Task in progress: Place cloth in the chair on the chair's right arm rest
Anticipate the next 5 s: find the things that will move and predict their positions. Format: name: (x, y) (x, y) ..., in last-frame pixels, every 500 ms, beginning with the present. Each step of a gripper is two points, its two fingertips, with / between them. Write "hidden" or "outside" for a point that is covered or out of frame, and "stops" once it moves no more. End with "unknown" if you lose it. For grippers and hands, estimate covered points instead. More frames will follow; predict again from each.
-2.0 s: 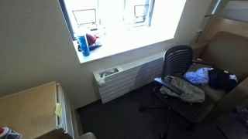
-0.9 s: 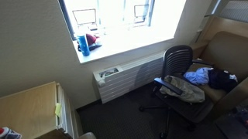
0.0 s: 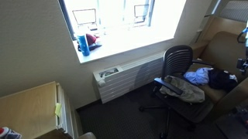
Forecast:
gripper: outside/(245, 74) (222, 81)/(207, 83) (220, 84)/(205, 86) (216, 97)/(203, 98) (208, 96)/(195, 96) (204, 98)/(192, 96) (202, 99)/(190, 98) (199, 93)/(188, 91) (193, 92)/(183, 89) (193, 95)/(183, 92) (192, 96)/(185, 93)

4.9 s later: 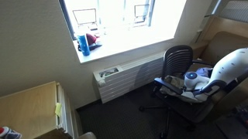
olive-grey cloth: (183, 89) (182, 89) (181, 87) (181, 78) (183, 65) (180, 71) (170, 63) (161, 57) (160, 64) (159, 71) (158, 76)
gripper: (193, 96)/(184, 93) (190, 95)/(187, 94) (188, 84)/(187, 84) (191, 58)/(190, 57) (193, 42)/(192, 42) (192, 48)/(191, 48) (172, 31)/(171, 31) (165, 26)/(164, 26) (161, 40)/(160, 40) (161, 60)/(160, 60) (168, 59)/(165, 59)

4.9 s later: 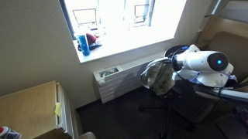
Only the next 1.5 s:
olive-grey cloth: (158, 76) (158, 76) (156, 80) (160, 84)
gripper: (167, 60)/(165, 60) (169, 58)/(163, 60) (185, 34)/(175, 43) (196, 16)/(185, 27)

